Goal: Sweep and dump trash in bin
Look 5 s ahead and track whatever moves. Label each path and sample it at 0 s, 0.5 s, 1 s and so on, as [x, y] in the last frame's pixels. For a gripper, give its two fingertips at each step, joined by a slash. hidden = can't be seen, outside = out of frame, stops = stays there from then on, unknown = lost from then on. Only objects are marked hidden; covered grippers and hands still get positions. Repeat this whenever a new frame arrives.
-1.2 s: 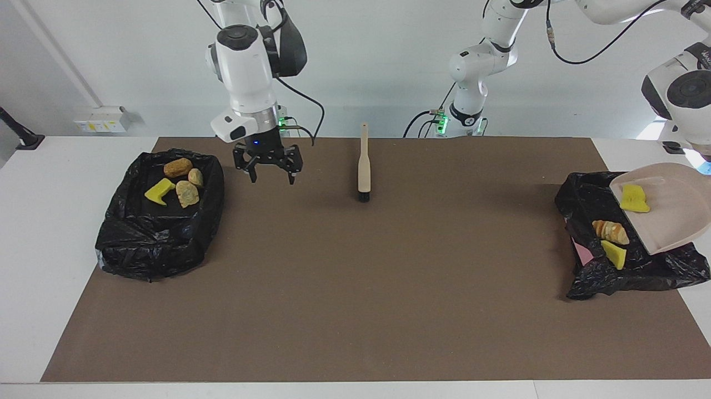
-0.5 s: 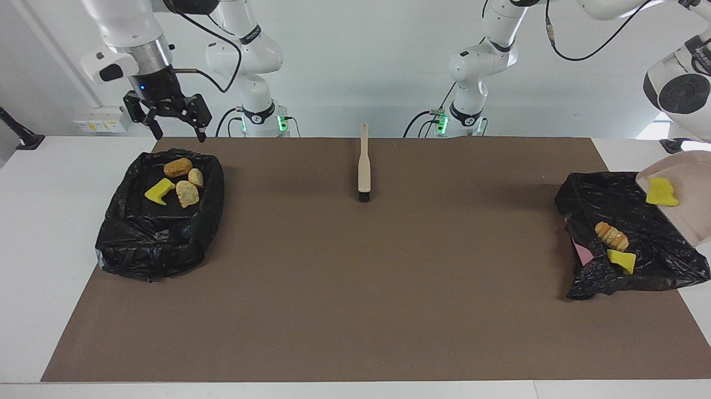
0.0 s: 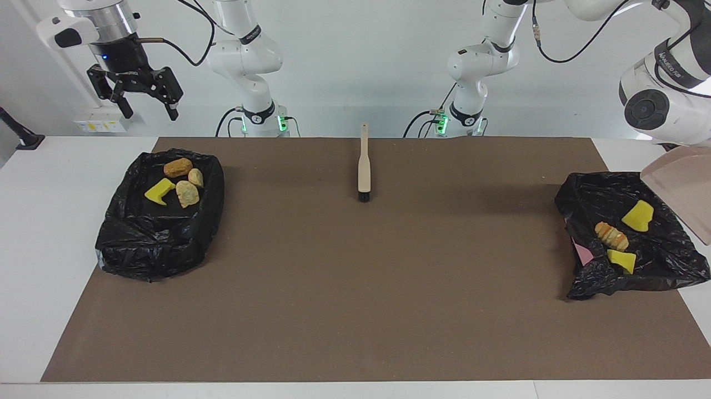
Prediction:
beige dustpan: [695, 191] [667, 194] [619, 200] [562, 207] [479, 216] [422, 230] [384, 249] [374, 256] stops
robot's left gripper: outside outside [637, 151]/[650, 157] [551, 162]/[563, 166] [467, 171]/[478, 173] [410, 191]/[421, 193] [378, 205]/[388, 206] [365, 216]/[379, 216] [397, 228]/[429, 225] [468, 239]/[502, 239] [522, 228]/[559, 232]
robot's right gripper: [132, 117]/[174, 119] [140, 118]/[183, 119] [144, 114]/[185, 115] [147, 112]/[188, 114] [148, 112]/[188, 114] [148, 112]/[188, 114] [148, 112]/[189, 114] [152, 111]/[192, 113] [153, 111]/[194, 114] [166, 115]/[206, 118] [155, 120]/[196, 123]

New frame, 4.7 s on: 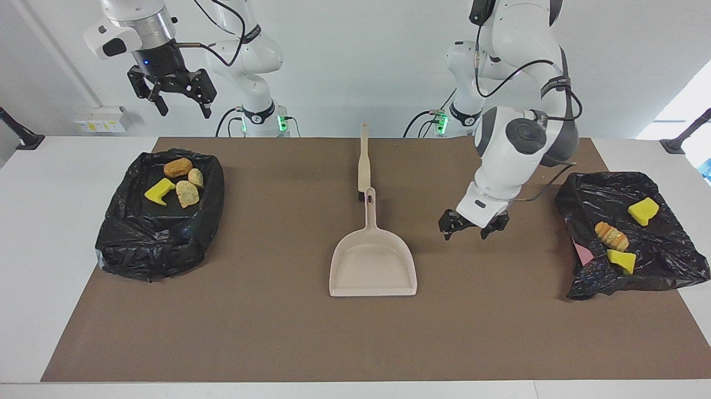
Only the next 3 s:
robot's left gripper: [492, 237]/[527, 239] [535, 218]/[571, 221] [546, 180]/[583, 180] [546, 162]/[583, 162] [550, 153]/[587, 153] [553, 144]/[591, 144] [553, 143]/[591, 144]

